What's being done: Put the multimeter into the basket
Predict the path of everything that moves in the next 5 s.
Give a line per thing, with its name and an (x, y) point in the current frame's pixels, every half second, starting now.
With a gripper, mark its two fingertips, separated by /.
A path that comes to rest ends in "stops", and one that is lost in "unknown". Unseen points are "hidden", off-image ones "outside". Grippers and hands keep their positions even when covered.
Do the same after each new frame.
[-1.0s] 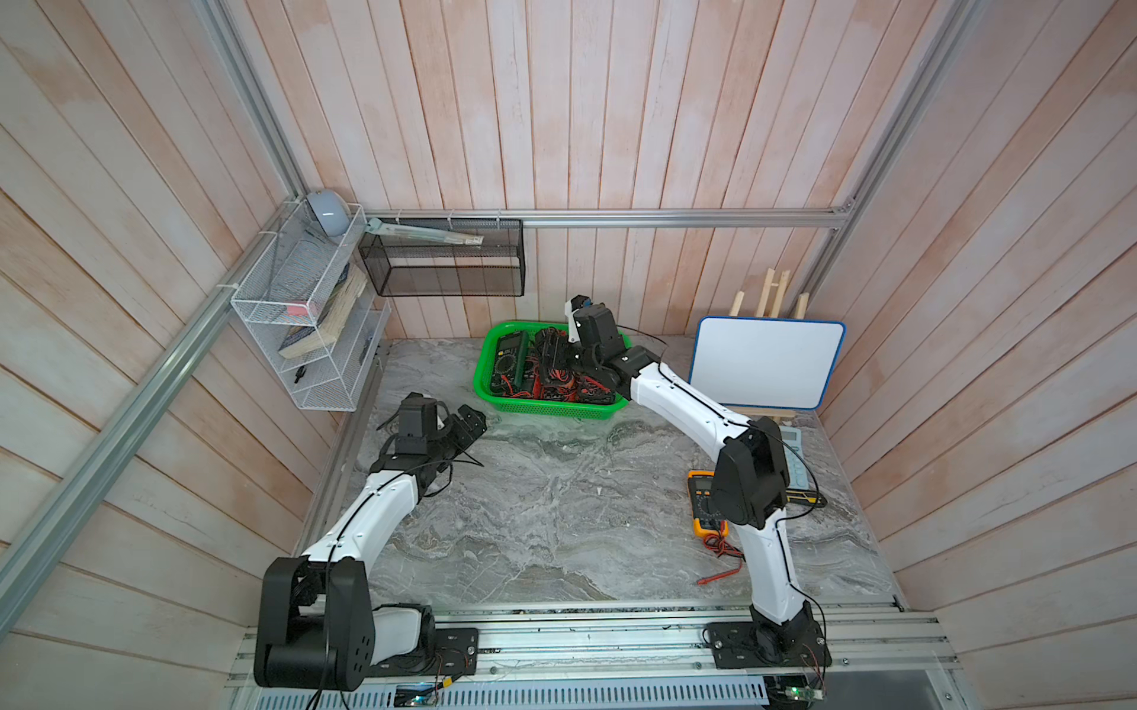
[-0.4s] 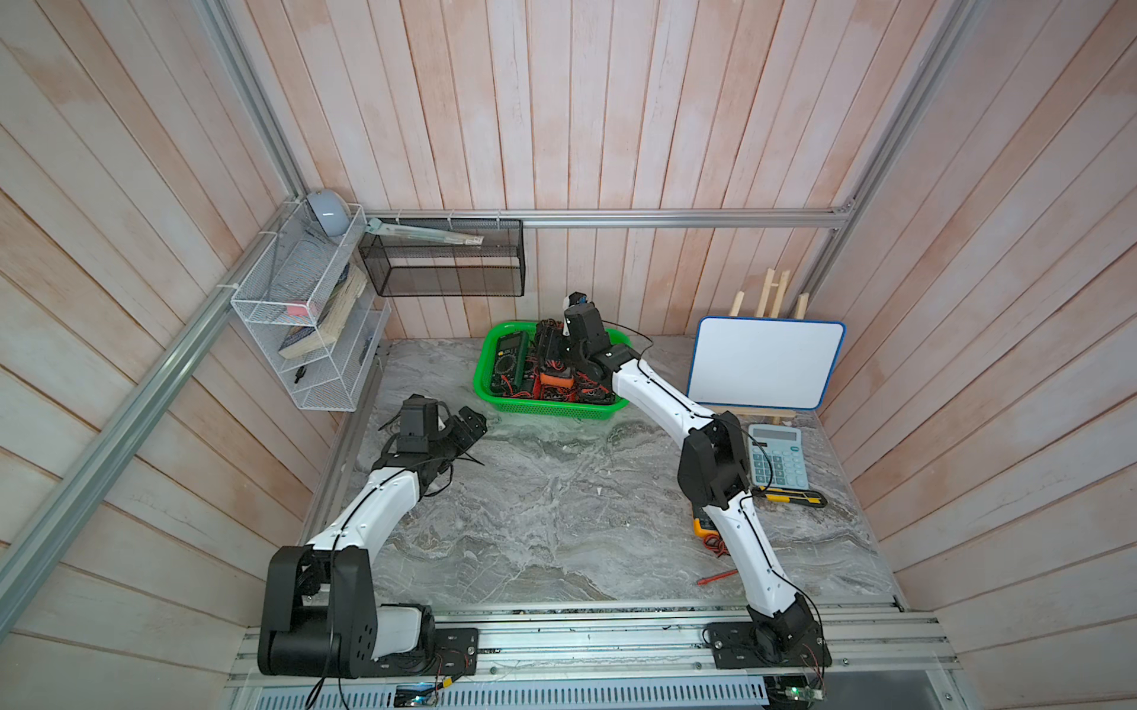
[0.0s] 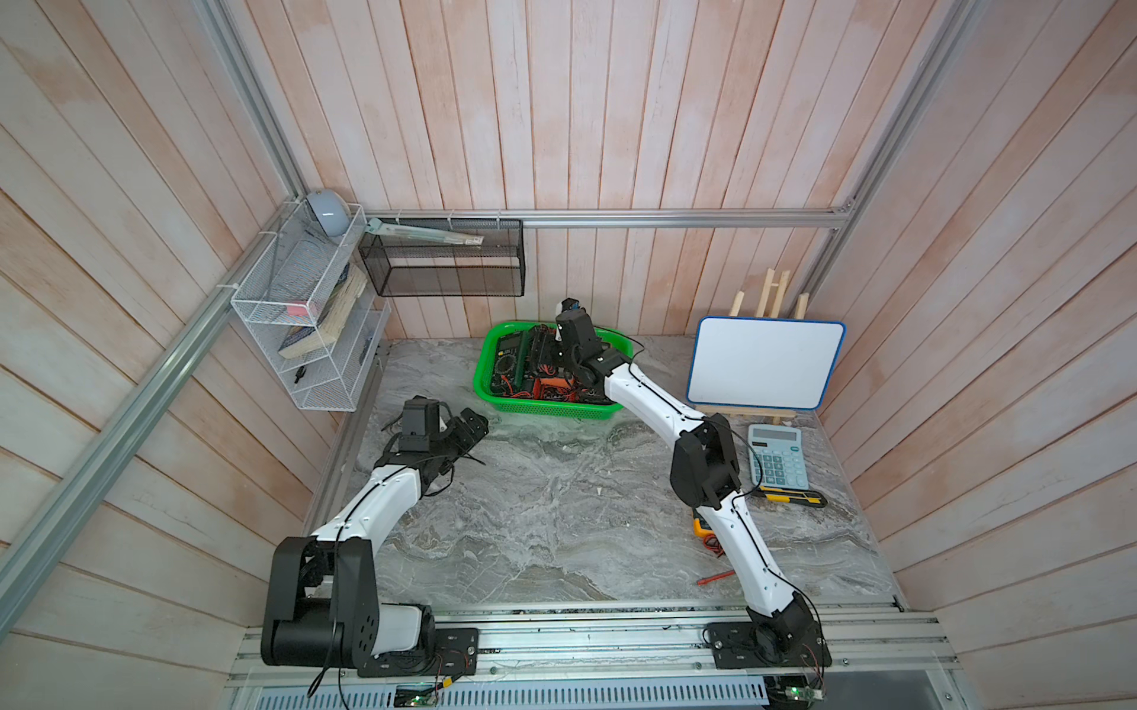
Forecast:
yellow multimeter: (707, 504) (707, 504) (707, 504) (707, 504) (707, 504) (707, 504) (707, 504) (707, 504) (705, 502) (682, 468) (634, 391)
robot's left gripper: (458, 448)/(486, 421) (459, 446)/(487, 420) (461, 446)/(488, 420) (463, 442)/(490, 416) (486, 436)/(518, 416) (507, 443)/(542, 427) (513, 442)/(548, 427) (516, 444)/(550, 429) (518, 442)/(552, 427) (505, 438)/(538, 421) (475, 428)/(507, 406)
robot's right gripper: (526, 342)/(551, 347) (513, 356)/(537, 361) (509, 353)/(542, 360) (525, 353)/(561, 358) (593, 400)/(630, 406) (663, 452)/(702, 468) (681, 481)/(722, 500) (687, 489)/(729, 508) (686, 503)/(724, 517) (675, 491)/(705, 500) (612, 403)/(638, 410)

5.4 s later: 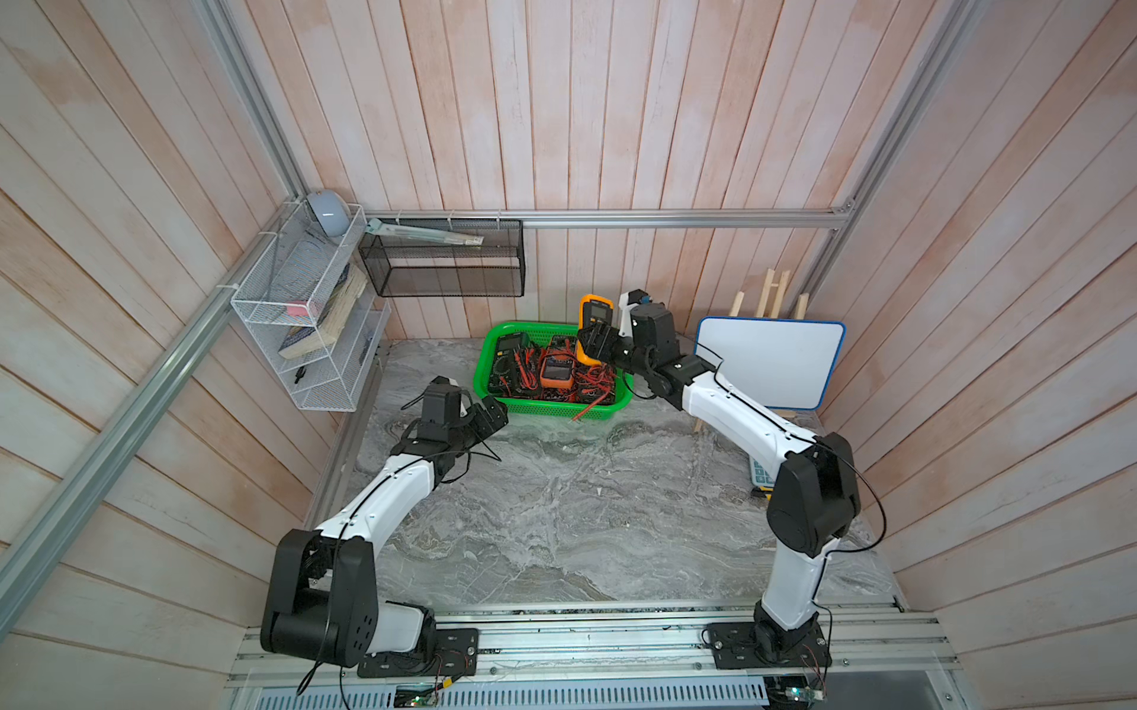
yellow multimeter: (595, 330) (581, 335) (567, 339) (555, 343) stops
robot's left gripper: (474, 430)/(506, 408) (476, 432)/(507, 410) (477, 434)/(508, 412) (476, 433)/(507, 411) (476, 433)/(507, 410) (465, 418)/(499, 398) (438, 394)/(480, 379) (420, 408)/(467, 404) (398, 427)/(443, 418) (398, 431)/(442, 423) (411, 432)/(454, 427)
robot's right gripper: (578, 332)/(602, 342) (561, 294)/(582, 306) (539, 335)/(562, 343) (541, 344)/(565, 353) (536, 348)/(568, 358) (538, 331)/(573, 340) (581, 358)/(616, 362) (674, 390)/(712, 397) (738, 403)/(781, 418) (744, 414)/(788, 428) (737, 428)/(781, 438)

